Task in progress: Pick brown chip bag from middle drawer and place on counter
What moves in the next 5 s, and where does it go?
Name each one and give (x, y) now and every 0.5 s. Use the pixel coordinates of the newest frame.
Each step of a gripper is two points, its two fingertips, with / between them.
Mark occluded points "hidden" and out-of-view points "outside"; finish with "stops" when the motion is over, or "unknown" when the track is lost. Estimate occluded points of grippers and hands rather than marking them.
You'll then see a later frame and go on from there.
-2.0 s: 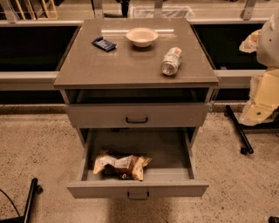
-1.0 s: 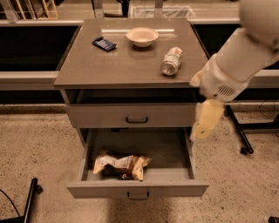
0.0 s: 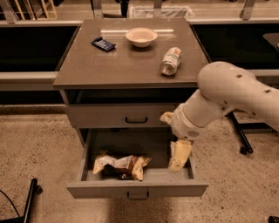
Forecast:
robot gripper with yellow fingers: (173, 169)/(161, 118) (159, 171)/(152, 124) (145, 172)/(144, 130) (139, 170)/(137, 136) (133, 168)/(131, 142) (127, 166)/(125, 147) (121, 164)/(120, 149) (116, 167)/(116, 150) (113, 171)/(113, 155) (111, 170)/(112, 161) (113, 168)/(112, 163)

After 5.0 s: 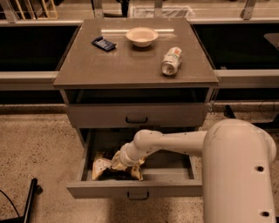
brown chip bag: (118, 166) (121, 159) (125, 153) (131, 141) (139, 120) (139, 99) (139, 81) (132, 64) (124, 51) (120, 50) (116, 49)
robot gripper with yellow fingers: (113, 168)/(112, 163) (118, 159)/(117, 154) (123, 151)/(123, 145) (129, 137)/(128, 132) (136, 114)/(135, 108) (136, 91)/(133, 85) (133, 72)/(130, 66) (126, 54)/(123, 48) (120, 41)/(118, 35) (117, 40)/(115, 34) (113, 40)/(112, 34)

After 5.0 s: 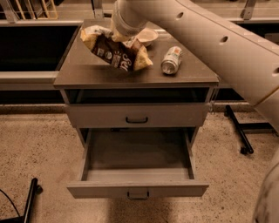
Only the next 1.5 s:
brown chip bag: (116, 49) (121, 64) (120, 67) (120, 68)
robot gripper with yellow fingers: (113, 40)/(112, 34) (120, 54)/(111, 13) (130, 60)/(119, 9) (138, 62)/(126, 8)

